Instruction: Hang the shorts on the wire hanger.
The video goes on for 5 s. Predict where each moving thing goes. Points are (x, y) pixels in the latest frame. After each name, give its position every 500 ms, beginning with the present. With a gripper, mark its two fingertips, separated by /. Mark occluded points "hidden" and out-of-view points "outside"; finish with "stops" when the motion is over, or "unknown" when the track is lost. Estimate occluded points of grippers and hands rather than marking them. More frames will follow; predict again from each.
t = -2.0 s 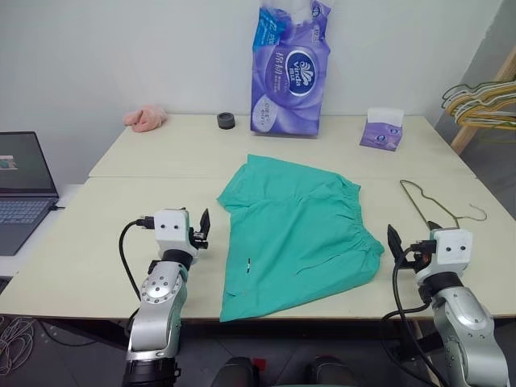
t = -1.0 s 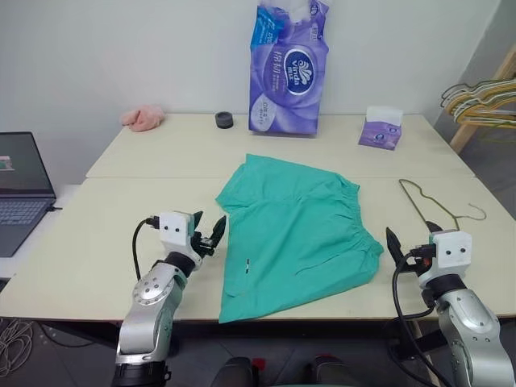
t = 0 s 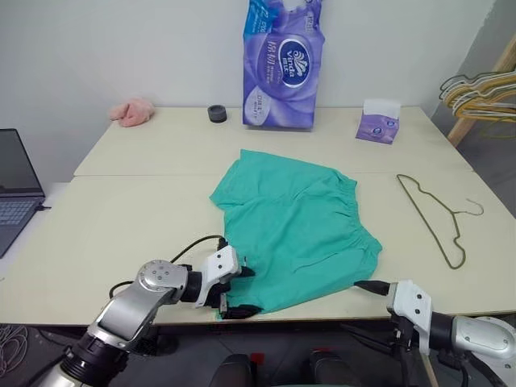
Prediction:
green shorts: (289, 231) (285, 228) (282, 228) (280, 231) (282, 243) (285, 261) (292, 266) (287, 269) (281, 272) stops
green wire hanger: (440, 215) (432, 212) (431, 211) (431, 211) (432, 212) (429, 210) (431, 211) (419, 206) (408, 206) (391, 195) (369, 182)
left gripper: (256, 274)/(263, 310) (252, 272)/(259, 285) (248, 280)/(249, 283) (242, 289)/(243, 291) (239, 315)/(240, 318) (239, 343)/(240, 347) (268, 303)/(272, 342) (302, 215)/(314, 252) (299, 215)/(310, 251) (275, 193)/(290, 223) (245, 166)/(265, 188)
right gripper: (339, 325)/(353, 283) (345, 321)/(356, 277) (357, 271)/(360, 240) (350, 257)/(349, 243) (358, 271)/(360, 269) (371, 293)/(373, 291) (431, 298)/(418, 256) (443, 230)/(468, 219) (424, 239)/(446, 217) (423, 227)/(433, 220) (417, 211)/(423, 207)

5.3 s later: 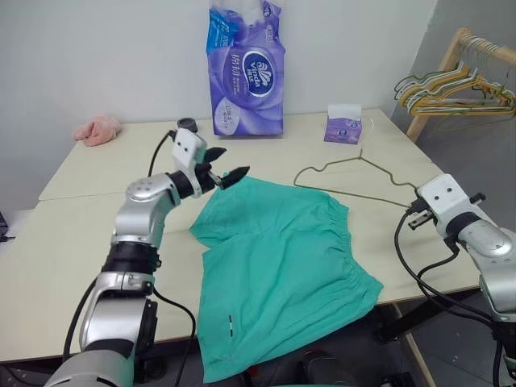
green wire hanger: (356, 174) (331, 178) (302, 191) (279, 202) (278, 204) (284, 210) (297, 224) (309, 237) (309, 234) (309, 232) (351, 235)
left gripper: (227, 149)/(250, 167) (231, 170)/(249, 187) (242, 204)/(252, 222) (251, 235)/(255, 249) (254, 244)/(255, 248) (252, 239)/(253, 242) (257, 236)/(258, 240) (266, 241)/(267, 247) (267, 230)/(269, 242) (268, 219)/(272, 238) (260, 208)/(265, 225)
right gripper: (414, 201)/(417, 198) (390, 195)/(393, 192) (365, 191)/(367, 188) (345, 187)/(346, 184) (343, 195)/(347, 183) (346, 226)/(356, 196) (351, 254)/(364, 218) (345, 260)/(356, 231) (349, 259)/(356, 243) (353, 259)/(356, 256) (383, 276)/(385, 273)

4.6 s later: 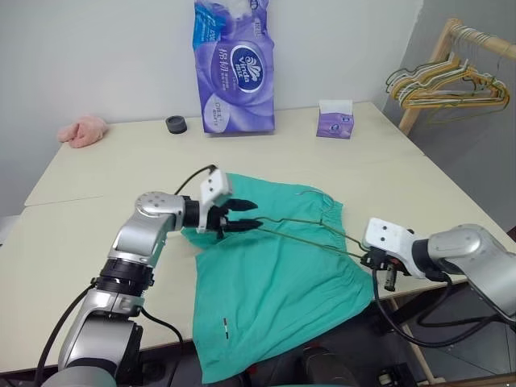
green shorts: (274, 273) (274, 273) (274, 273) (271, 272) (268, 271) (268, 270) (268, 270) (268, 269) (269, 269) (269, 267) (267, 258)
green wire hanger: (318, 230) (359, 236) (400, 243) (386, 244) (371, 244) (373, 232) (372, 233) (362, 238) (357, 230) (341, 212) (330, 186)
left gripper: (259, 206)/(264, 223) (260, 208)/(265, 225) (262, 210)/(266, 227) (258, 210)/(262, 226) (253, 209)/(257, 225) (250, 208)/(255, 224) (249, 208)/(255, 225) (250, 208)/(255, 225) (250, 206)/(255, 223) (247, 193)/(255, 209) (236, 156)/(253, 176)
right gripper: (360, 260)/(363, 256) (388, 281)/(391, 277) (416, 302)/(419, 298) (412, 299)/(415, 296) (406, 294)/(409, 291) (410, 284)/(412, 281) (409, 287)/(411, 284) (404, 286)/(406, 283) (395, 280)/(398, 277) (373, 262)/(375, 259) (353, 237)/(355, 234)

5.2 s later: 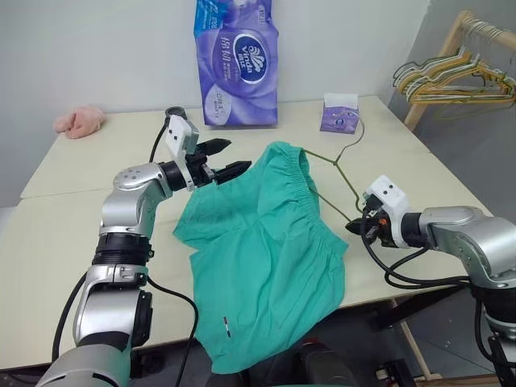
green shorts: (267, 255) (263, 262) (260, 265) (260, 265) (260, 266) (260, 266) (258, 263) (257, 263) (258, 264) (264, 264) (276, 264)
green wire hanger: (325, 176) (308, 196) (294, 206) (293, 210) (295, 213) (298, 220) (290, 193) (286, 187) (286, 185) (285, 190) (283, 203)
left gripper: (231, 142)/(252, 163) (247, 154)/(250, 189) (258, 180)/(251, 216) (248, 189)/(259, 220) (252, 214)/(256, 219) (255, 218)/(257, 220) (249, 204)/(251, 206) (248, 201)/(249, 204) (247, 200)/(249, 202) (242, 204)/(244, 207) (240, 215)/(241, 217)
right gripper: (345, 227)/(347, 224) (344, 234)/(346, 231) (334, 238)/(336, 235) (336, 239)/(339, 235) (338, 241)/(340, 237) (388, 248)/(406, 214) (338, 256)/(362, 239) (326, 256)/(344, 246) (328, 253)/(334, 249) (342, 247)/(343, 245) (355, 242)/(357, 240)

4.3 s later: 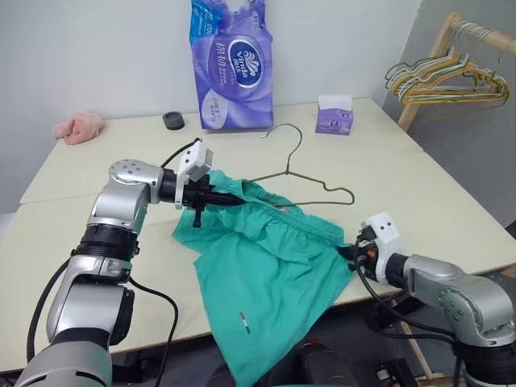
green shorts: (260, 264) (271, 264) (282, 264) (289, 263) (291, 261) (288, 260) (290, 261) (296, 263) (303, 265) (313, 266) (315, 268)
green wire hanger: (285, 185) (283, 198) (281, 211) (283, 218) (288, 219) (290, 220) (294, 222) (300, 223) (306, 224) (316, 228) (317, 230)
left gripper: (244, 200)/(245, 202) (241, 211)/(242, 213) (238, 221)/(240, 224) (237, 223)/(239, 226) (240, 219)/(242, 222) (242, 220)/(243, 223) (244, 219)/(246, 223) (244, 211)/(247, 223) (244, 203)/(247, 223) (242, 208)/(243, 224) (244, 221)/(245, 228)
right gripper: (336, 249)/(338, 247) (350, 244)/(352, 242) (364, 239)/(365, 237) (366, 238)/(368, 236) (353, 236)/(355, 233) (333, 239)/(344, 221) (338, 246)/(348, 225) (338, 249)/(345, 235) (338, 252)/(341, 246) (346, 257)/(348, 254) (348, 260)/(349, 256)

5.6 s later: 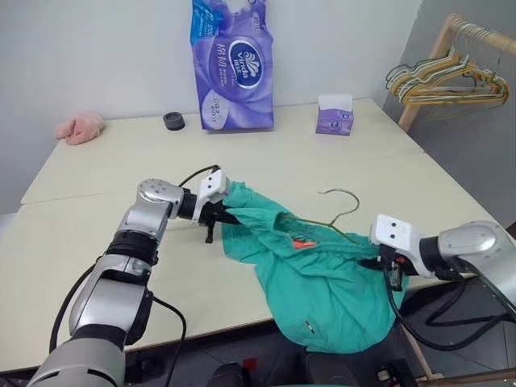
green shorts: (319, 270) (320, 269) (318, 266) (318, 252) (392, 251) (480, 221) (495, 234) (499, 235) (498, 234) (499, 260) (505, 300)
green wire hanger: (324, 233) (325, 232) (324, 228) (360, 211) (464, 210) hidden hidden hidden hidden hidden hidden
left gripper: (241, 221)/(243, 224) (244, 223)/(246, 226) (247, 208)/(251, 230) (262, 172)/(274, 197) (360, 197)/(372, 234) (435, 164)/(449, 214) (461, 154)/(476, 206) (484, 150)/(496, 209) (495, 149)/(504, 210) (418, 151)/(432, 195) (287, 154)/(309, 169)
right gripper: (357, 263)/(359, 260) (355, 261)/(357, 258) (352, 258)/(353, 255) (366, 262)/(368, 260) (443, 267)/(445, 264) outside outside outside outside outside (345, 175)/(382, 160)

